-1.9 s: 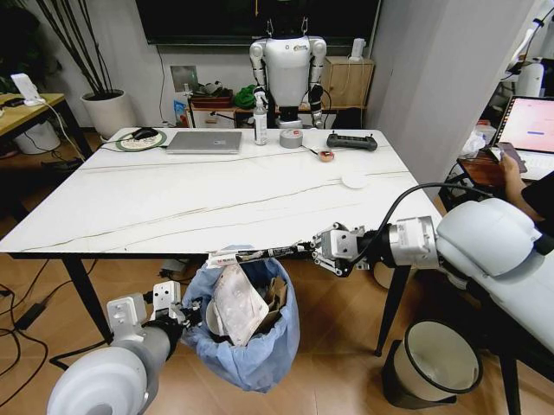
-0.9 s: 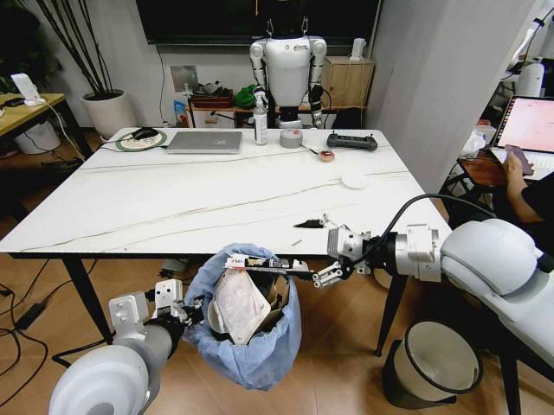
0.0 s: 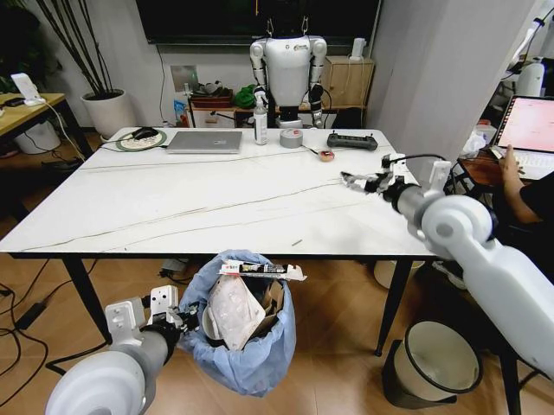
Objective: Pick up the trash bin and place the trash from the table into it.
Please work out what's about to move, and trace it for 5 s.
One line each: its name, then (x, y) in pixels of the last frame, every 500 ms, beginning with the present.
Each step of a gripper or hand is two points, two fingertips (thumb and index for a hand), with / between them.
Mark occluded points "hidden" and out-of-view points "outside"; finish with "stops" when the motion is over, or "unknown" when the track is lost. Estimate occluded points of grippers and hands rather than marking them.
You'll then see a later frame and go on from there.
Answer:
white plastic cup lid: (355, 181) (355, 181) (355, 180) (359, 179) (369, 177) (364, 177) (318, 191) (272, 205) (230, 225) (215, 262) (204, 288)
smartphone: (508, 160) (490, 167) (479, 171) (479, 171) (479, 171) (488, 171) stops
person's hand: (505, 154)/(511, 145) (486, 161)/(490, 151) (477, 168)/(477, 158) (480, 170)/(476, 163) (479, 170)/(475, 163) (502, 164)/(503, 157) outside outside outside outside outside
robot's right gripper: (370, 177)/(340, 177) (387, 168)/(359, 164) (381, 181)/(355, 177) (379, 184)/(364, 182) (374, 185)/(371, 185) (371, 183)/(371, 183) (372, 163)/(372, 163) (308, 156)/(308, 156) (246, 215)/(246, 215) (232, 247)/(231, 247) (249, 241)/(234, 260)

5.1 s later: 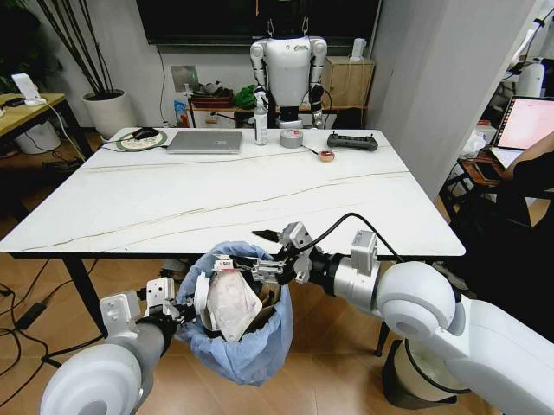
trash bin with blue liner: (235, 313) (233, 318) (229, 322) stops
long black and white wrapper: (256, 265) (254, 269) (249, 273) (251, 274) stops
white plastic cup lid: (202, 293) (199, 299) (197, 306) (200, 312) (199, 315) (198, 314) (198, 312) (196, 312) (197, 313) (200, 313) (202, 310)
smartphone: (488, 171) (488, 171) (488, 171) (488, 171) (488, 171) (491, 168) (493, 164) (496, 160) (500, 155) (503, 150) (507, 144)
robot's left gripper: (193, 299)/(193, 299) (191, 304)/(191, 304) (186, 310)/(186, 310) (188, 310)/(188, 310) (187, 309)/(187, 309) (186, 318)/(186, 318) (186, 313)/(186, 313) (183, 309)/(183, 309) (184, 309)/(184, 309) (186, 308)/(186, 308) (188, 307)/(189, 307)
robot's right gripper: (255, 237)/(237, 258) (306, 201)/(274, 216) (371, 193)/(334, 198) (386, 234)/(348, 235) (403, 239)/(364, 236) (408, 247)/(368, 242) (407, 252)/(367, 246) (410, 254)/(370, 249) (405, 253)/(365, 249) (404, 258)/(364, 254) (400, 260)/(361, 257)

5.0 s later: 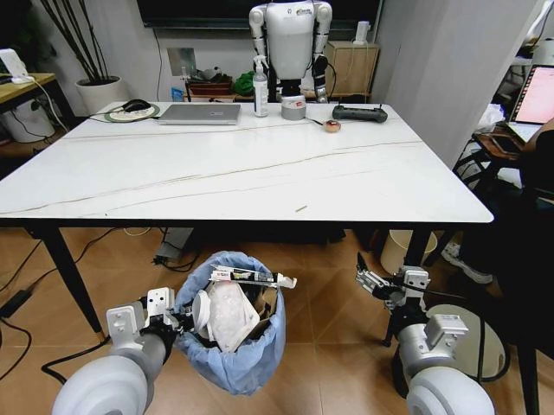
trash bin with blue liner: (231, 322) (232, 321) (231, 322) (231, 321) (231, 323) (227, 328) (224, 332) (222, 336) (219, 342) (219, 346) (218, 350)
long black and white wrapper: (253, 277) (254, 276) (253, 277) (252, 275) (251, 278) (247, 283) (243, 286) (241, 290) (238, 297) (237, 302) (237, 308)
white plastic cup lid: (202, 310) (203, 310) (203, 310) (202, 310) (201, 313) (198, 318) (195, 321) (193, 325) (191, 331) (191, 335) (192, 338)
smartphone: (507, 144) (511, 139) (513, 134) (518, 128) (522, 123) (526, 117) (531, 111) (535, 104) (539, 97) (542, 91) (544, 86)
robot's left gripper: (188, 307)/(189, 307) (190, 306)/(190, 306) (190, 306)/(190, 306) (189, 306)/(189, 306) (190, 308)/(190, 308) (185, 314)/(185, 314) (182, 318)/(182, 318) (180, 321)/(180, 321) (177, 327)/(177, 327) (178, 331)/(179, 331) (181, 336)/(181, 336)

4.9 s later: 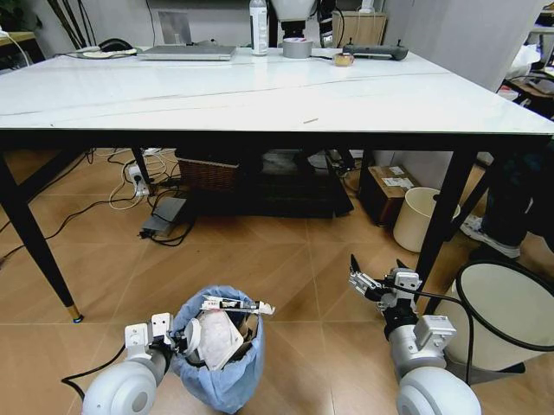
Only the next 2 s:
robot's left gripper: (180, 334)/(180, 334) (179, 339)/(179, 339) (180, 338)/(180, 338) (175, 338)/(182, 337) (164, 338)/(191, 335)

